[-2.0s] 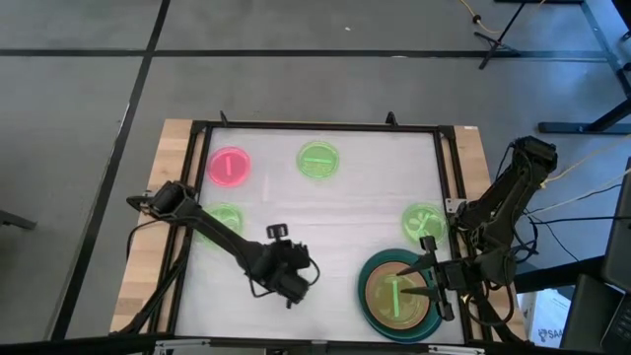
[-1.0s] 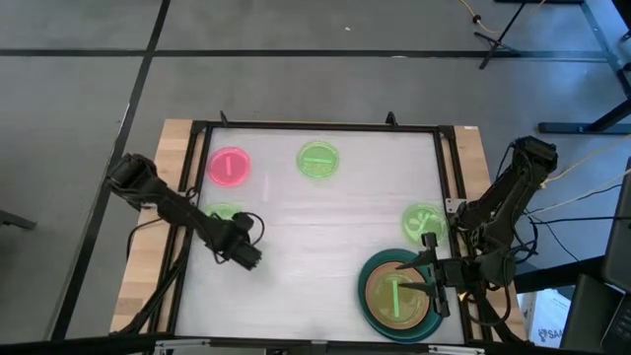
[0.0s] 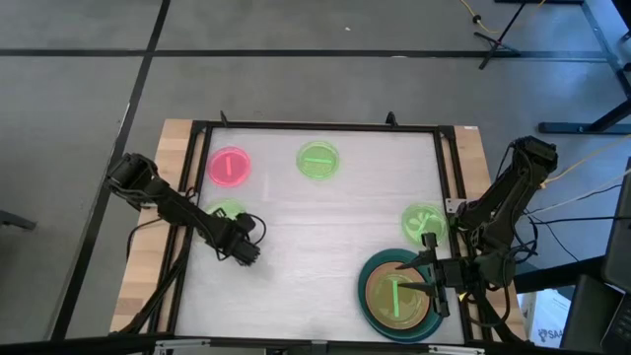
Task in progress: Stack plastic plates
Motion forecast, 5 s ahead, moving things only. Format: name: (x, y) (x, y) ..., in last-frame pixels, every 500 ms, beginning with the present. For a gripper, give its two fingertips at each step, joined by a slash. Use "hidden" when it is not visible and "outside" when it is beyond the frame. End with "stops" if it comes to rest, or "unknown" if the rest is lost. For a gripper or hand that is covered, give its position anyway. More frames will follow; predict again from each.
translucent green plate: (226, 220) (285, 226) (328, 248) (368, 276) (394, 294) stops
translucent green plate: (424, 224) (424, 224) (424, 224) (424, 224) (424, 224) (424, 224) (424, 224) (424, 224) (423, 223) (418, 216) (412, 210)
robot's left gripper: (238, 237)/(238, 237) (285, 243)/(285, 243) (320, 266)/(320, 266) (362, 301)/(362, 302) (379, 307)/(378, 309) (356, 292)/(353, 299) (327, 271)/(326, 279) (305, 283)/(303, 290) (282, 278)/(280, 285) stops
robot's right gripper: (399, 285)/(397, 270) (399, 285)/(397, 270) (399, 285)/(397, 270) (399, 285)/(397, 270) (399, 285)/(397, 270) (392, 262)/(393, 249) (374, 237)/(377, 228) (380, 234)/(386, 227) (399, 232)/(407, 226) (405, 228)/(406, 227) (403, 225)/(403, 225)

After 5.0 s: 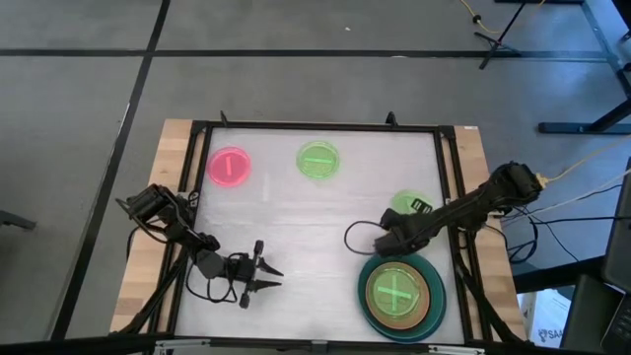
translucent green plate: (412, 210) (393, 256) (399, 282) stops
translucent pink plate: (229, 166) (229, 166) (229, 166) (229, 166) (229, 166) (229, 166) (227, 166) (226, 164) (238, 171) (267, 189) (297, 207)
robot's left gripper: (284, 276)/(282, 284) (289, 269)/(288, 277) (307, 254)/(307, 261) (329, 233)/(330, 244) (290, 192)/(294, 202) (249, 175)/(256, 182) (242, 169)/(249, 176) (239, 173)/(245, 179) (241, 174)/(243, 176) (253, 182)/(253, 182) (290, 211)/(290, 211)
robot's right gripper: (403, 225)/(403, 225) (395, 277)/(395, 277) (398, 309)/(398, 309) (394, 314)/(397, 300) (388, 299)/(391, 285) (388, 288)/(392, 274) (387, 285)/(391, 272) (385, 285)/(390, 271) (387, 287)/(391, 273) (386, 292)/(390, 278) (388, 296)/(392, 282)

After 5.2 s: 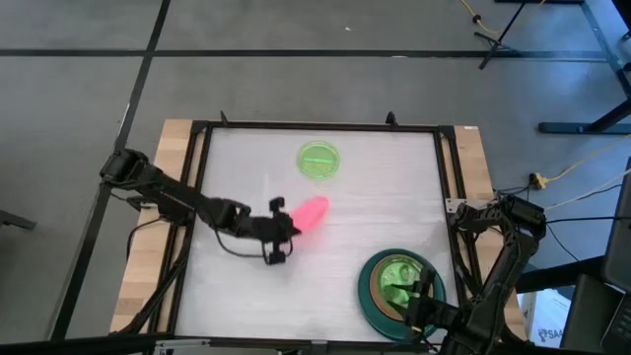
translucent pink plate: (309, 214) (338, 239) (367, 264) (396, 289) (397, 287) stops
translucent green plate: (317, 160) (317, 160) (317, 160) (317, 160) (317, 160) (317, 160) (317, 160) (317, 160) (318, 161) (320, 166) (322, 172)
robot's left gripper: (301, 230)/(301, 231) (337, 278)/(337, 278) (377, 312)/(377, 313) (380, 299)/(377, 305) (363, 294)/(360, 301) (377, 289)/(374, 295) (351, 272)/(348, 278) (326, 202)/(326, 208) (318, 180)/(319, 186) (316, 176)/(316, 181) (321, 188)/(321, 188)
robot's right gripper: (387, 300)/(391, 285) (388, 318)/(391, 301) (389, 329)/(391, 310) (387, 320)/(389, 303) (383, 302)/(387, 286) (385, 298)/(389, 283) (388, 283)/(393, 269) (390, 251)/(397, 240) (393, 233)/(401, 222) (392, 234)/(400, 223) (391, 238)/(398, 226)

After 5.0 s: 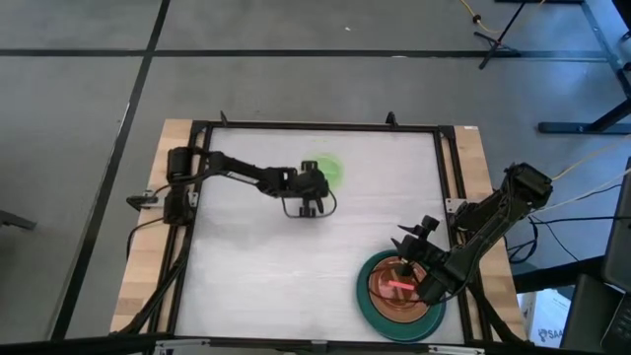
translucent green plate: (322, 172) (341, 216) (346, 233) (345, 237) (354, 248) (380, 270) (405, 281) stops
robot's left gripper: (321, 188)/(321, 188) (334, 230)/(334, 230) (334, 257)/(334, 257) (334, 258)/(334, 258) (323, 261)/(321, 268) (323, 282)/(320, 291) (322, 285)/(320, 294) (322, 286)/(319, 294) (322, 250)/(319, 258) (291, 196)/(291, 199) (263, 183)/(263, 184)
robot's right gripper: (391, 238)/(398, 226) (368, 259)/(371, 241) (354, 258)/(354, 243) (356, 252)/(355, 251) (360, 252)/(360, 251) (404, 301)/(404, 301) (411, 305)/(411, 301) (393, 305)/(393, 290) (368, 256)/(367, 246) (368, 219)/(367, 216) (378, 194)/(378, 193)

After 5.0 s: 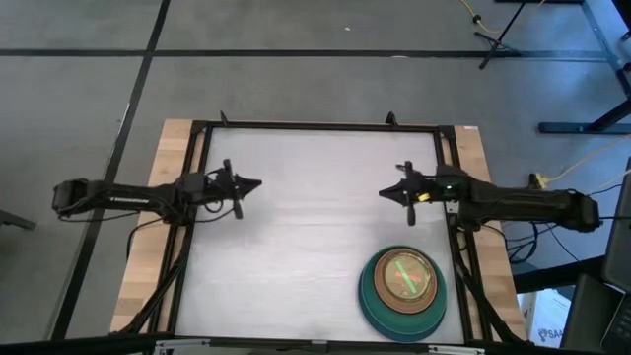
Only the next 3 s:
robot's left gripper: (263, 183)/(263, 184) (256, 191)/(256, 191) (250, 186)/(250, 186) stops
robot's right gripper: (378, 194)/(378, 193) (391, 189)/(391, 189) (392, 193)/(392, 192) stops

